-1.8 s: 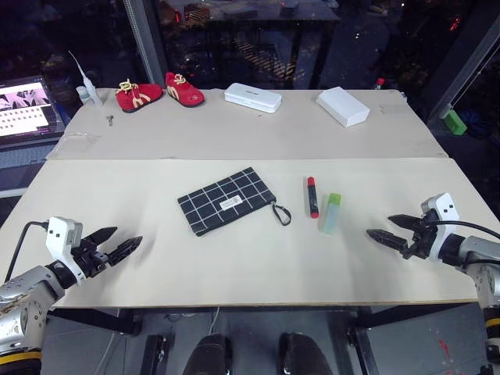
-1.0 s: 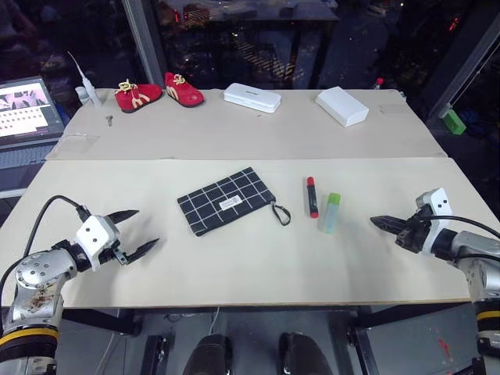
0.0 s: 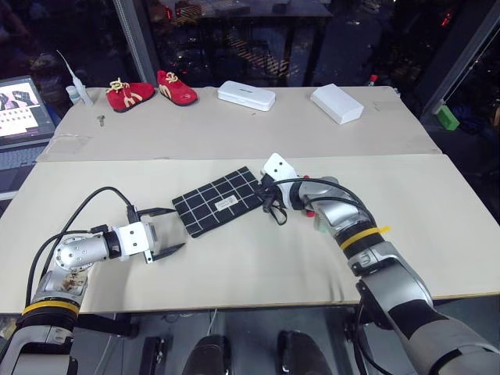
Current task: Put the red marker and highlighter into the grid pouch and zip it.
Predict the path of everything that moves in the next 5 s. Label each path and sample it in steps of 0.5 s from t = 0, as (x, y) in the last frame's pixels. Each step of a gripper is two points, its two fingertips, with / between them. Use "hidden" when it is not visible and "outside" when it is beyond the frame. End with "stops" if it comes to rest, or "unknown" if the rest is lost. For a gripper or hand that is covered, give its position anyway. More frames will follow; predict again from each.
black grid pouch: (222, 202) (222, 202) (222, 202) (221, 201) (218, 196) (212, 191) (215, 191) (217, 192) (217, 193) (227, 193) (229, 191)
left gripper: (176, 210)/(185, 243) (184, 204)/(194, 237) (191, 197)/(202, 231) (197, 196)/(206, 223) (198, 202)/(204, 216) (195, 207)/(199, 209) (199, 206)/(204, 209) (202, 207)/(207, 210) (202, 206)/(207, 210) (207, 202)/(212, 205) (209, 201)/(214, 205)
right gripper: (255, 193)/(257, 191) (254, 197)/(256, 194) (253, 201)/(255, 198) (255, 198)/(259, 193) (261, 187)/(271, 176) (270, 183)/(284, 165) (262, 191)/(274, 178) (260, 193)/(265, 188) (247, 207)/(250, 204) (218, 216)/(221, 213) (249, 207)/(258, 200)

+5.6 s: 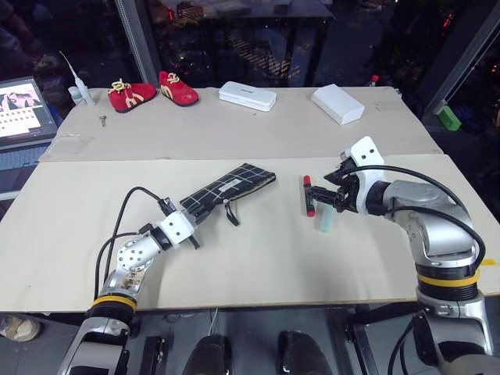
black grid pouch: (227, 189) (232, 188) (232, 188) (232, 189) (230, 189) (238, 191) stops
green-capped highlighter: (328, 212) (328, 212) (328, 212) (331, 211) (344, 209) (326, 173) (295, 177) (284, 186) (281, 188) (281, 191) (284, 188)
right gripper: (305, 191)/(323, 177) (320, 196)/(341, 191) (321, 202)/(341, 202) (322, 205)/(339, 204) (333, 206)/(347, 204) (316, 175)/(326, 165) (285, 181)/(289, 167) (274, 191)/(277, 176) (271, 193)/(275, 178) (271, 197)/(274, 182) (275, 194)/(277, 179)

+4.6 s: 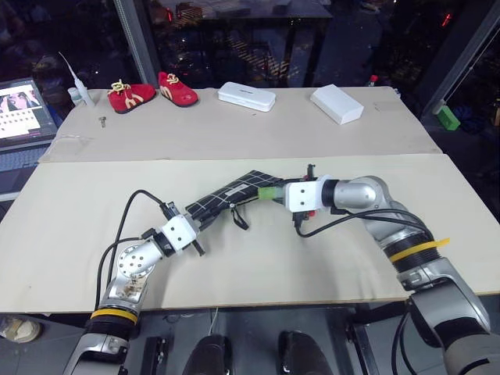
red and black marker: (308, 196) (308, 196) (308, 196) (308, 196) (308, 196) (307, 195) (308, 196) (314, 188) (321, 160) (299, 186) (290, 197)
right gripper: (272, 198)/(274, 183) (276, 193)/(278, 178) (268, 192)/(269, 171) (260, 193)/(257, 164) (275, 182)/(278, 149) (296, 181)/(312, 170) (299, 189)/(318, 187) (306, 189)/(316, 186) (315, 161)/(322, 157) (295, 189)/(298, 181) (277, 202)/(278, 194)

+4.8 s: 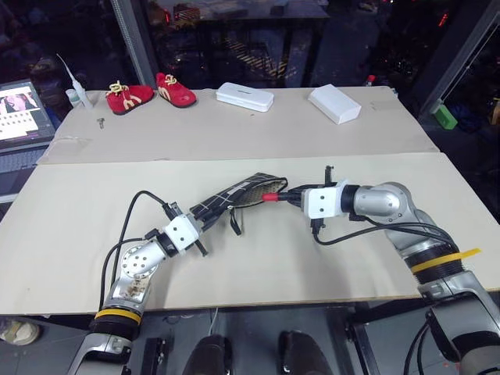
black grid pouch: (239, 195) (240, 197) (241, 198) (241, 196) (241, 192) (243, 191) (245, 191) (249, 191) (249, 191) (253, 192) (274, 199)
red and black marker: (290, 197) hidden hidden hidden (257, 187) (258, 188) (260, 188) hidden hidden hidden hidden
left gripper: (220, 206)/(224, 210) (223, 207)/(227, 210) (226, 207)/(231, 210) (225, 204)/(229, 207) (219, 201)/(223, 205) (219, 200)/(223, 204) (221, 200)/(225, 204) (223, 201)/(227, 205) (223, 201)/(227, 205) (228, 203)/(232, 207) (247, 209)/(251, 213)
right gripper: (285, 200)/(287, 191) (265, 205)/(266, 197) (245, 209)/(246, 202) (250, 218)/(253, 205) (262, 233)/(270, 216) (256, 230)/(263, 217) (245, 216)/(248, 211) (291, 198)/(294, 195) (316, 187)/(319, 184) (315, 198)/(322, 190) (337, 213)/(345, 199)

